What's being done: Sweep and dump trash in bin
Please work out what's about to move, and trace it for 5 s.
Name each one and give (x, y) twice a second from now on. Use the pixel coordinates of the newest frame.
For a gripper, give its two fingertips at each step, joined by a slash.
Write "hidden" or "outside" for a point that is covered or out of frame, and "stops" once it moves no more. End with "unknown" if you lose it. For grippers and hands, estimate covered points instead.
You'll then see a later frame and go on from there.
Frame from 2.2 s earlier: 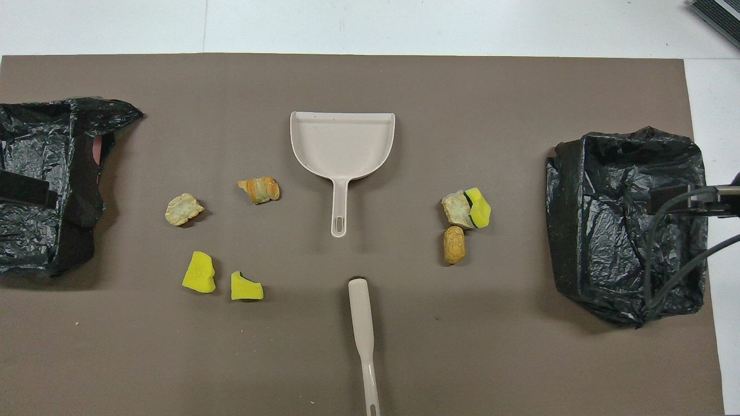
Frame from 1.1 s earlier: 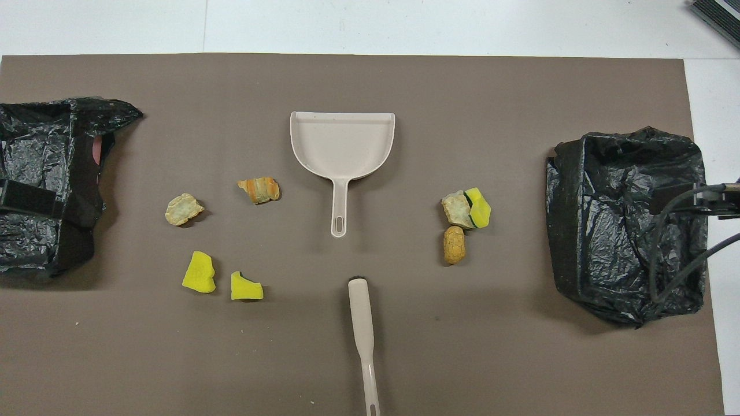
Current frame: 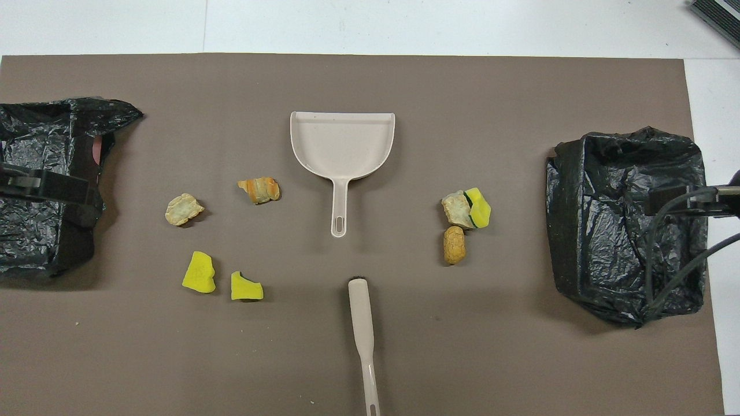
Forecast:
beige hand brush: (364, 344) (364, 344) (364, 344) (364, 344) (364, 344) (363, 344) (344, 334) (303, 307) (226, 262) (147, 230) (149, 235)
robot's left gripper: (84, 195)/(14, 188) (203, 194)/(143, 186) (305, 252)/(251, 246) (371, 333)/(324, 330) (392, 383)/(351, 381) (379, 381)/(362, 380) (353, 371)/(340, 371) (293, 332)/(279, 331) (204, 276)/(190, 274) (138, 262)/(124, 261) (147, 270)/(135, 269)

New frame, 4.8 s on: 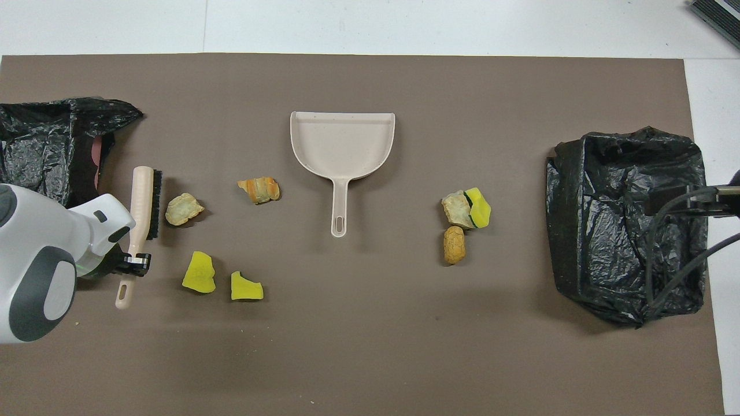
beige dustpan: (342, 154) (342, 154) (342, 154) (342, 154) (342, 154) (342, 154) (341, 152) (342, 164) (356, 224) (355, 248) (343, 245)
beige hand brush: (139, 232) (168, 240) (198, 242) (174, 266) (149, 319) (177, 327) (209, 293) (221, 282) (228, 318) (240, 313) (227, 257)
pale bread piece: (184, 209) (201, 207) (230, 207) (227, 205) (224, 205) (224, 205) (225, 201) (225, 194) (225, 194) (226, 190) (228, 171)
large yellow sponge piece: (199, 273) (199, 273) (203, 274) (202, 273) (199, 273) (203, 270) (221, 251) (240, 221) (240, 221) (239, 216) (234, 198)
notched yellow sponge piece: (246, 288) (246, 288) (246, 288) (246, 288) (246, 288) (246, 288) (246, 288) (246, 288) (246, 288) (245, 275) (239, 222)
robot's left gripper: (141, 265)/(128, 265) (171, 271)/(159, 271) (200, 274)/(187, 273) (170, 308)/(155, 311) (173, 351)/(160, 359) (229, 328)/(220, 339) (256, 272)/(248, 283) (249, 303)/(239, 313) (266, 330)/(258, 341) (293, 316)/(287, 328) (275, 255)/(268, 266)
robot's right gripper: (718, 213)/(653, 211) (713, 218)/(648, 216) (563, 218)/(503, 216) (405, 216)/(356, 208) (369, 191)/(327, 185) (354, 203)/(320, 202) (351, 197)/(337, 196) (374, 212)/(359, 218) (420, 248)/(413, 262) (418, 253)/(415, 267) (404, 255)/(398, 269)

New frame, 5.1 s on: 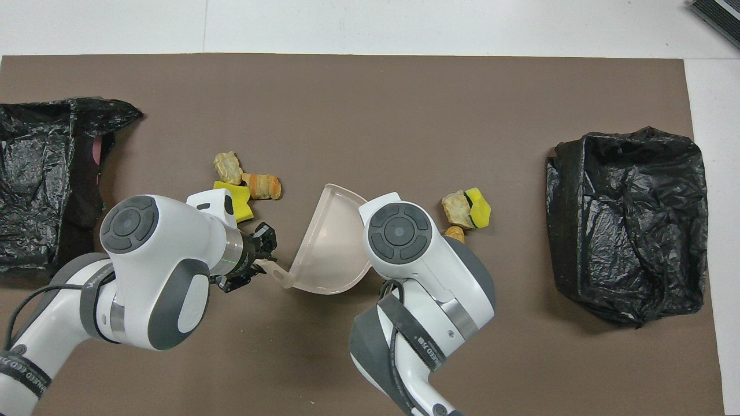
beige hand brush: (224, 246) (214, 240) (187, 229) (206, 232) (243, 250) (276, 269) (239, 233) (189, 184) (195, 171) (252, 190) (289, 224)
pale bread piece: (229, 168) (229, 161) (231, 160) (234, 162) (235, 165) (235, 165) (235, 165) (235, 165) (243, 170) (282, 194) (321, 227)
orange striped croissant piece: (262, 186) (269, 178) (269, 178) (278, 177) (292, 176) (301, 175) (303, 174) (303, 174) (303, 174) (313, 183) (345, 209)
large yellow sponge piece: (232, 194) (231, 187) (227, 187) (248, 189) (289, 209) (326, 239) (332, 244) (332, 244) (334, 242) (336, 243) (344, 249)
notched yellow sponge piece: (238, 211) (232, 205) (217, 202) (238, 206) (279, 228) (316, 260) (323, 265) stops
robot's left gripper: (273, 253)/(265, 263) (231, 267)/(219, 272) (193, 258)/(180, 259) (203, 264)/(191, 262) (246, 294)/(235, 289) (274, 314)/(261, 310) (241, 264)/(228, 261) (169, 207)/(157, 203) (185, 199)/(175, 194) (238, 215)/(229, 208) (277, 260)/(268, 253)

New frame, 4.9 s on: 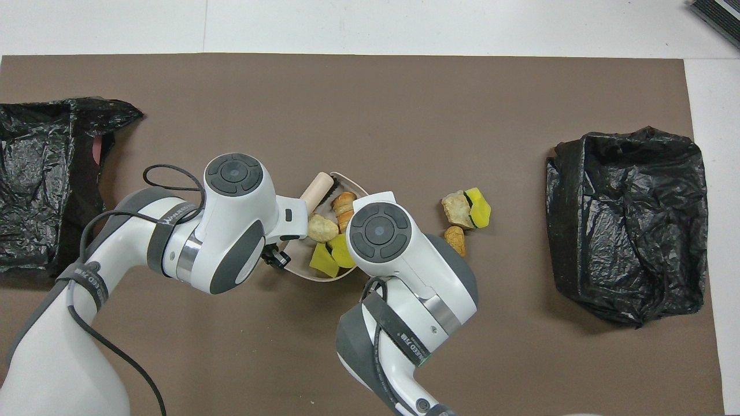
beige dustpan: (335, 235) (335, 235) (342, 225) (404, 201) (526, 192) (680, 227) (692, 235) (698, 254) (700, 241) (617, 233) (485, 212)
beige hand brush: (290, 223) (286, 226) (251, 246) (254, 290) (318, 343) (340, 366) stops
pale bread piece: (321, 228) (321, 225) (326, 213) (383, 189) (497, 184) (635, 219) (600, 216) (601, 215) (604, 255) hidden hidden
orange striped croissant piece: (345, 209) (345, 208) (351, 200) (411, 176) (520, 165) (660, 196) (665, 205) (607, 240) (601, 217) hidden hidden
large yellow sponge piece: (343, 250) (345, 248) (349, 239) (410, 219) (530, 215) (683, 242) (686, 251) (645, 270) (637, 265) hidden hidden
notched yellow sponge piece: (324, 261) (323, 259) (328, 249) (386, 229) (506, 228) (657, 259) (659, 264) (615, 278) (608, 280) hidden hidden
robot's left gripper: (271, 254)/(263, 247) (276, 261)/(264, 257) (255, 280)/(241, 278) (272, 337)/(258, 338) (334, 392)/(320, 392) (349, 406)/(336, 407) (357, 410)/(342, 412) (369, 372)/(323, 373) (286, 270)/(237, 264) (167, 207)/(108, 193) (68, 206)/outside
robot's right gripper: (395, 254)/(387, 267) (395, 254)/(387, 267) (400, 246)/(392, 259) (492, 223)/(484, 237) (662, 226)/(654, 243) outside outside outside outside (714, 250)/(706, 271) (526, 265)/(509, 275)

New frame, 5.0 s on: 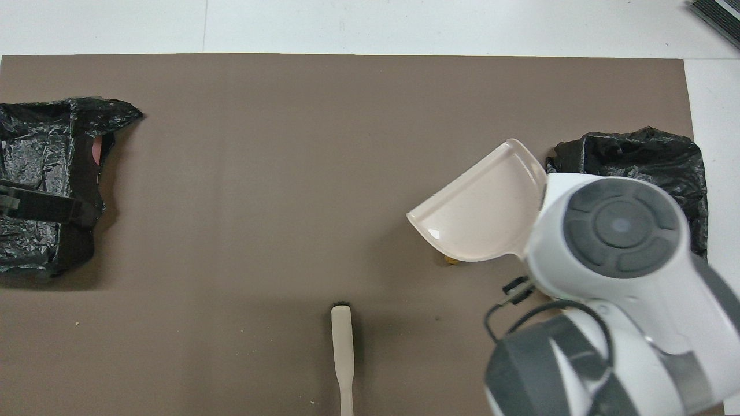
beige dustpan: (495, 215) (386, 177) (329, 176) (329, 180) stops
robot's left gripper: (70, 207)/outside (68, 200)/outside (57, 199)/outside (62, 200)/outside (61, 201)/outside (76, 197)/(4, 181) (210, 189)/(152, 176) (281, 203)/(230, 194) (340, 223)/(295, 219) (348, 243)/(309, 238) (342, 242)/(315, 239)
robot's right gripper: (547, 267)/(530, 278) (391, 237)/(375, 238) (335, 230)/(320, 230) (337, 235)/(322, 235) (354, 233)/(317, 234) (444, 188)/(396, 182) (477, 267)/(419, 266) (423, 377)/(368, 376) (374, 389)/(327, 392) (368, 387)/(323, 391) (367, 385)/(337, 389)

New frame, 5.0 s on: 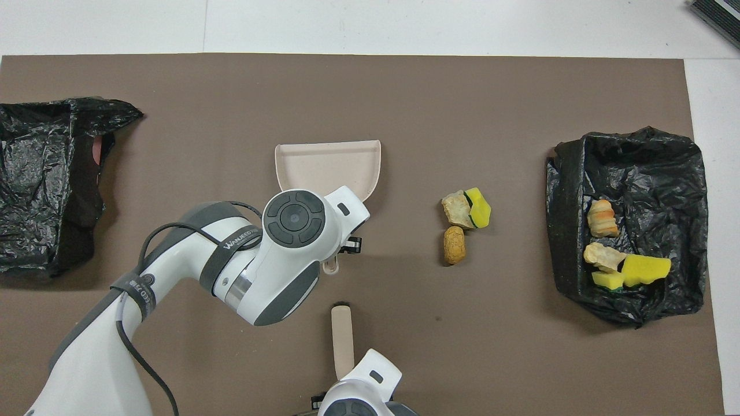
beige dustpan: (328, 185) (335, 183) (339, 183) (337, 197) (349, 221) (361, 230) (364, 234) (361, 232) (354, 228) (341, 224) (312, 213)
beige hand brush: (345, 367) (348, 369) (400, 349) (469, 303) (544, 236) (518, 246) (475, 261) (417, 269) (409, 283) (418, 310) (356, 337)
whitish bread chunk: (457, 209) (457, 209) (457, 209) (457, 209) (457, 209) (455, 209) (436, 209) (374, 212) (350, 213) (344, 213) (318, 201)
small yellow sponge piece: (479, 207) (479, 207) (479, 207) (479, 207) (479, 207) (477, 207) (455, 212) (388, 220) (363, 228) (360, 234) (333, 226)
brown nugget: (454, 245) (454, 245) (454, 245) (454, 245) (454, 245) (454, 245) (443, 246) (381, 256) (346, 256) (331, 252) (303, 241)
robot's left gripper: (342, 242)/(315, 240) (337, 246)/(322, 243) (308, 239)/(295, 231) (280, 235)/(272, 222) (280, 241)/(276, 226) (293, 251)/(290, 236) (294, 256)/(291, 241) (292, 257)/(289, 242) (283, 242)/(281, 227) (269, 235)/(268, 220) (237, 222)/(236, 206)
robot's right gripper: (366, 385)/(337, 389) (360, 388)/(348, 390) (410, 369)/(397, 371) (493, 312)/(479, 313) (560, 247)/(546, 248) (534, 259)/(521, 261) (459, 278)/(448, 280) (395, 295)/(384, 297) (423, 303)/(410, 304) (430, 333)/(416, 334) (364, 358)/(351, 357)

